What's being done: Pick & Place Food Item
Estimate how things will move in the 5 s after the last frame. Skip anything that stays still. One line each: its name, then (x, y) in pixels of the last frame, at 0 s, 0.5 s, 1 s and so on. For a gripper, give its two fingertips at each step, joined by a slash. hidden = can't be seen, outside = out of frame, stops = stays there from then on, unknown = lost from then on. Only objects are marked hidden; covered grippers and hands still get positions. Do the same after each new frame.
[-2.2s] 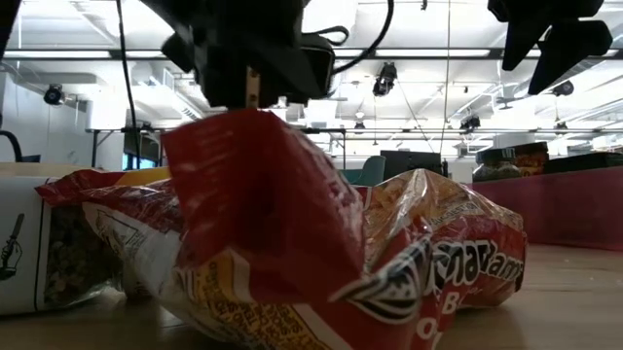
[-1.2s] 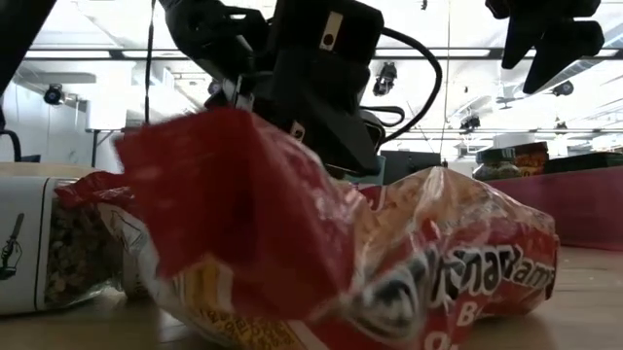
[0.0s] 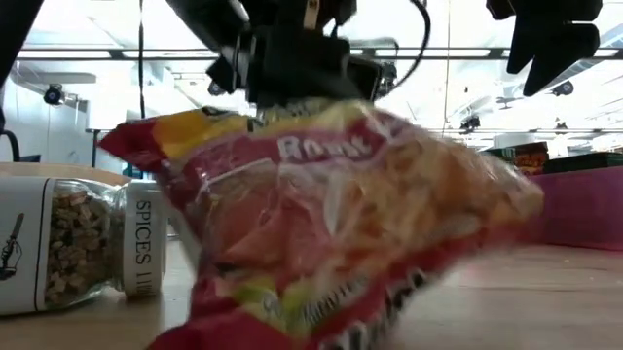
red ramen noodle packet: (326, 226) (358, 100) (326, 70) (285, 94) (262, 129) (263, 154) (265, 180) (267, 186) stops
robot's left gripper: (350, 115)/(350, 114) (370, 11)/(371, 11) (326, 22)/(326, 22) (288, 58)/(288, 58) (263, 96)/(263, 96) (271, 134)/(271, 134) (269, 166)/(269, 166) (262, 165)/(276, 161) (257, 128)/(277, 113) (213, 108)/(219, 89) (200, 132)/(152, 127)
robot's right gripper: (513, 75)/(527, 96) (521, 91)/(534, 108) (516, 90)/(530, 106) (507, 87)/(525, 105) (497, 82)/(522, 104) (487, 75)/(513, 101) (485, 72)/(511, 100) (484, 69)/(510, 99) (481, 61)/(501, 93) (436, 29)/(448, 71) (388, 32)/(411, 82)

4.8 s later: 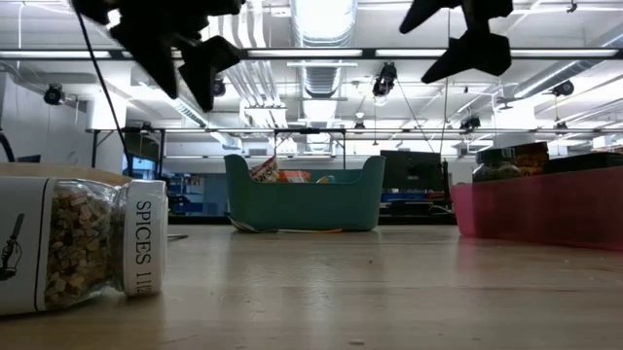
plain metal spoon: (131, 238) (131, 238) (131, 238) hidden hidden (155, 225) (185, 185) (209, 123) (159, 97) (108, 141) (70, 173)
robot's left gripper: (208, 109)/(175, 97) (174, 192)/(114, 194) (179, 226)/(123, 237) (157, 241)/(130, 244) (148, 242)/(146, 242) (154, 231)/(154, 231) (182, 199)/(182, 199) (228, 119)/(228, 119) (184, 87)/(184, 87) (115, 121)/(115, 121) (73, 179)/(73, 179)
robot's right gripper: (405, 36)/(425, 82) (372, 22)/(395, 75) outside/(379, 42) outside/(382, 43) outside/(382, 43) outside/(382, 43) outside/(383, 44) outside/(384, 45) stops

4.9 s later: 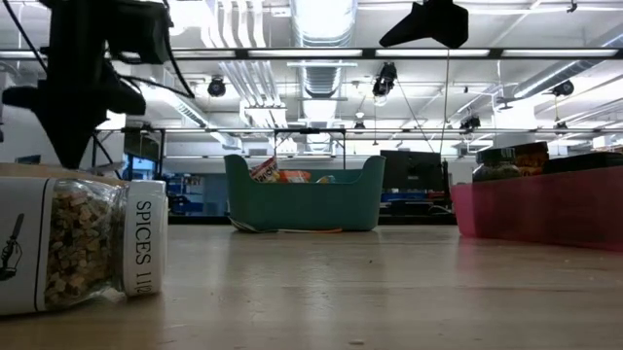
robot's left gripper: (69, 166)/(69, 166) (75, 201)/(75, 201) (70, 224)/(70, 224) (70, 226)/(73, 226) (75, 213)/(95, 216) (110, 175)/(130, 172) (141, 143)/(148, 134) (130, 128)/(131, 113) (124, 101)/(123, 78) stops
robot's right gripper: outside/(382, 44) outside/(380, 42) outside/(377, 39) outside/(378, 39) outside/(379, 41) (354, 50)/(370, 87) (320, 134)/(328, 144) (289, 175)/(289, 175) (292, 197)/(292, 197) (292, 197)/(293, 197) (278, 195)/(278, 195)

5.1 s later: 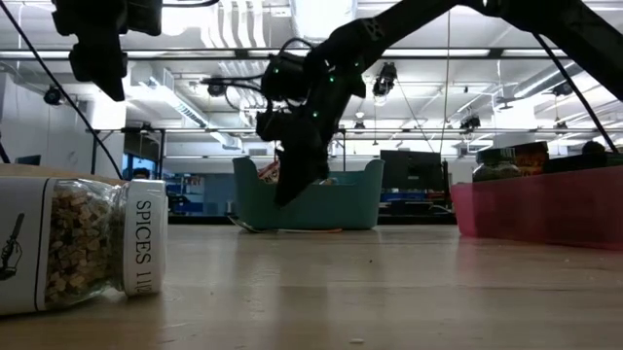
robot's left gripper: (121, 101)/(120, 78) (117, 100)/(116, 75) (114, 99)/(113, 73) (113, 98)/(110, 71) (112, 98)/(109, 70) (110, 97)/(107, 69) (107, 96)/(104, 67) stops
robot's right gripper: (278, 201)/(278, 202) (272, 212)/(278, 213) (276, 227)/(281, 224) (280, 236)/(284, 232) (276, 208)/(285, 206) (254, 214)/(259, 210) (262, 220)/(266, 215) (264, 213)/(264, 213) (276, 220)/(276, 220) (287, 231)/(287, 231) (294, 240)/(294, 240)

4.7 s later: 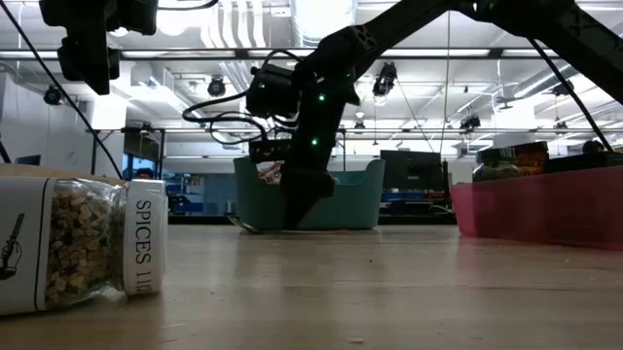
orange-handled spoon: (285, 229) (287, 232) (289, 233) (289, 233) (289, 233) (289, 230) (283, 211) (276, 136) (269, 47) (256, 0) hidden
robot's left gripper: (105, 95)/(102, 65) (104, 95)/(101, 65) (104, 94)/(100, 64) (100, 93)/(97, 62) (99, 92)/(95, 61) (99, 92)/(95, 61) (98, 92)/(94, 61) (102, 89)/(99, 62) (182, 39)/(184, 16) outside outside
robot's right gripper: (287, 234)/(287, 234) (294, 238)/(294, 238) (294, 214)/(295, 214) (268, 216)/(277, 215) (274, 239)/(281, 237) (279, 238)/(279, 238) (266, 210)/(266, 210) (257, 138)/(257, 138) (260, 40)/(260, 40) outside outside

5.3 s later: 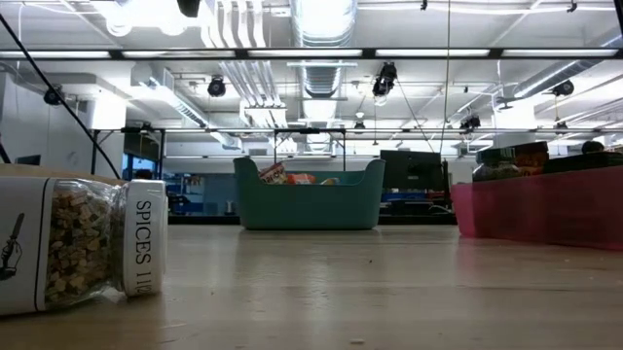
orange-handled spoon: hidden hidden hidden hidden hidden (134, 28) (68, 120) (54, 161) hidden hidden hidden
robot's left gripper: outside outside outside outside outside (137, 35)/(137, 35) (66, 126)/(66, 126) (62, 171)/(62, 171) (49, 205)/(49, 205) (44, 228)/(45, 228) (29, 216)/(52, 214)
robot's right gripper: outside outside outside outside outside outside outside outside/(267, 27) outside/(262, 23) (262, 2)/(235, 39) (218, 12)/(197, 51)

